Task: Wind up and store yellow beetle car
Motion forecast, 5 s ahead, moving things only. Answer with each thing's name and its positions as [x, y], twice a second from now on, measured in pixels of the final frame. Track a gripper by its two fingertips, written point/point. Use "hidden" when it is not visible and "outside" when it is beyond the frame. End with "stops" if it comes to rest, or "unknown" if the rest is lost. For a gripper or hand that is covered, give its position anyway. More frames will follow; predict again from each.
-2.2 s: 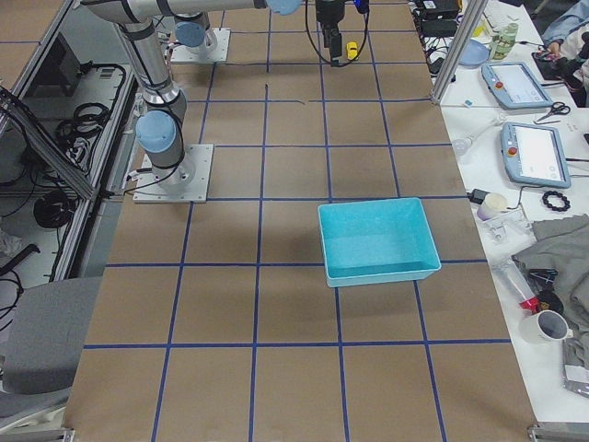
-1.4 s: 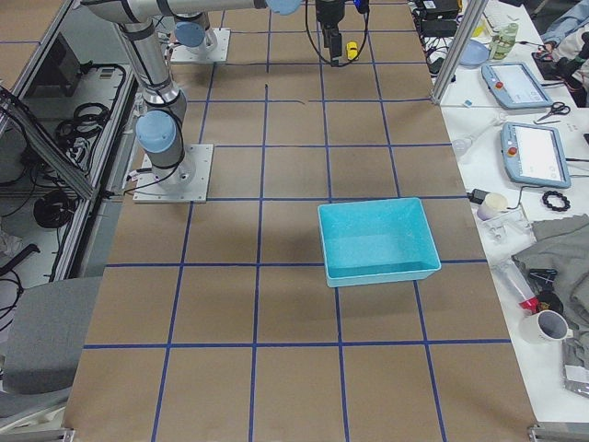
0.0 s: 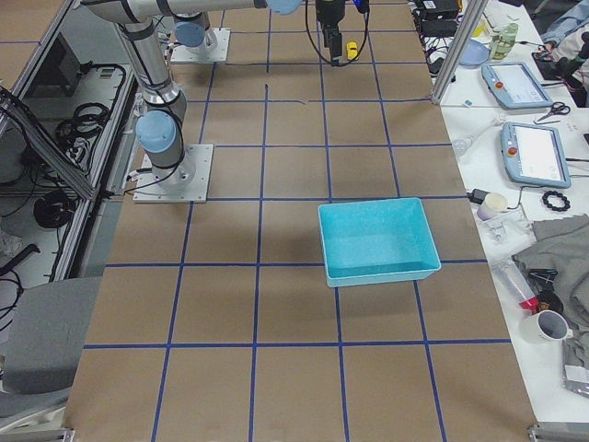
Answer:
robot's left gripper: outside outside outside outside outside outside/[322, 0] outside/[332, 2] [333, 2]/[350, 8] [338, 23]/[358, 24] [345, 38]/[364, 37] [345, 47]/[364, 45]

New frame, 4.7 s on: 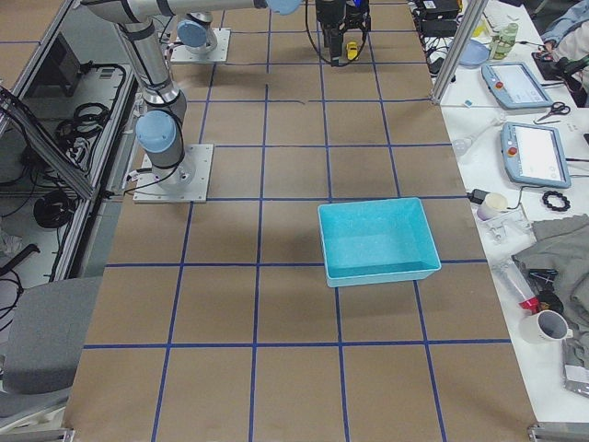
robot's left gripper: [346, 43]/[365, 41] [345, 49]/[363, 47] [346, 50]/[362, 48] [353, 48]/[362, 47] [357, 53]/[366, 51] [351, 61]/[360, 60] [350, 60]/[359, 60] [350, 54]/[359, 54] [349, 44]/[358, 44] [348, 35]/[356, 35] [346, 27]/[359, 26]

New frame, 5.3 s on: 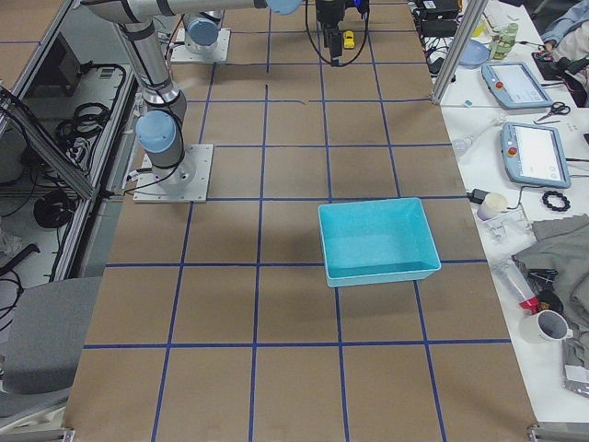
yellow beetle toy car: [349, 40] [351, 105] [354, 171] [354, 191] stops
robot's left gripper: [347, 21]/[365, 20] [352, 9]/[370, 10] outside outside outside outside outside outside stops
robot's right gripper: [329, 49]/[335, 66] [329, 49]/[335, 66] [329, 49]/[335, 66] [328, 49]/[335, 67] [323, 64]/[341, 79] [332, 107]/[359, 114] [349, 152]/[375, 149] [350, 176]/[373, 171] [349, 188]/[372, 182] [348, 193]/[369, 188] [350, 194]/[364, 190]

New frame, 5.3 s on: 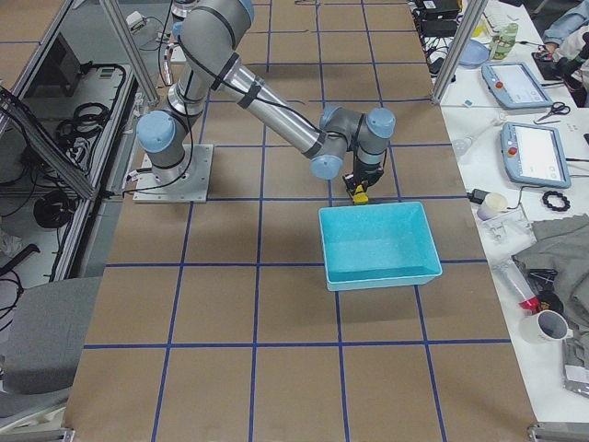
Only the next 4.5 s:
yellow beetle toy car: [358, 192] [370, 186] [377, 198] [373, 239] [370, 249] stops
robot's right gripper: [353, 194]/[363, 191] [363, 175]/[375, 173] [370, 196]/[384, 196] [365, 240]/[378, 240] [363, 251]/[376, 250] [355, 244]/[374, 244] [345, 177]/[374, 182] [341, 100]/[367, 108] [335, 59]/[348, 74] [327, 47]/[330, 65]

